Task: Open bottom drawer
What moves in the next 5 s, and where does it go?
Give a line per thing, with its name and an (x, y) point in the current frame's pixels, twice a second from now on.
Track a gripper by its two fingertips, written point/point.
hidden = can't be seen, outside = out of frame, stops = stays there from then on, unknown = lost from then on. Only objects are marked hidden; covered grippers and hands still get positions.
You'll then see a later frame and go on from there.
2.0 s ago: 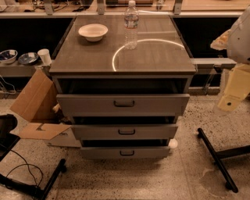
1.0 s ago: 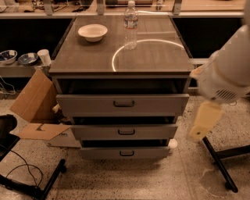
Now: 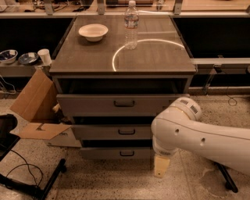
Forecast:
robot gripper with yellow fingers: (158, 177)/(165, 119) (157, 182)/(164, 127) (151, 184)/(159, 133) (145, 185)/(153, 141) (143, 182)/(151, 147) (145, 176)/(152, 145) (145, 176)/(151, 146) (146, 176)/(150, 149) (146, 174)/(149, 148) (145, 171)/(148, 146) (146, 167)/(148, 146)

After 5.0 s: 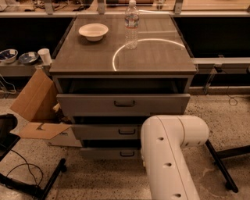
gray drawer with black handle: (125, 151) (125, 153) (125, 155) (125, 157) (125, 159) (125, 160) (125, 161) stops
robot gripper with yellow fingers: (146, 167)/(148, 146) (148, 171)/(150, 151) (150, 164)/(151, 155) (151, 167)/(151, 159) (151, 171)/(152, 164) (152, 174)/(152, 167) (152, 175)/(152, 169) (154, 178)/(153, 171) stops

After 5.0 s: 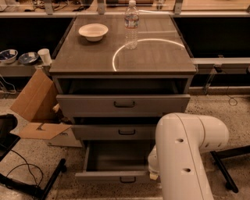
gray drawer with black handle: (125, 163) (125, 163) (125, 164) (125, 167) (125, 169) (125, 171) (125, 173) stops
robot gripper with yellow fingers: (154, 179)/(153, 172) (152, 185)/(153, 170) (152, 188)/(154, 173) (154, 190)/(155, 179) (156, 191)/(155, 184) (157, 196)/(156, 190) (159, 198)/(158, 196) (162, 198)/(161, 197) (162, 198)/(161, 198) (163, 198)/(162, 196) (163, 198)/(162, 191)

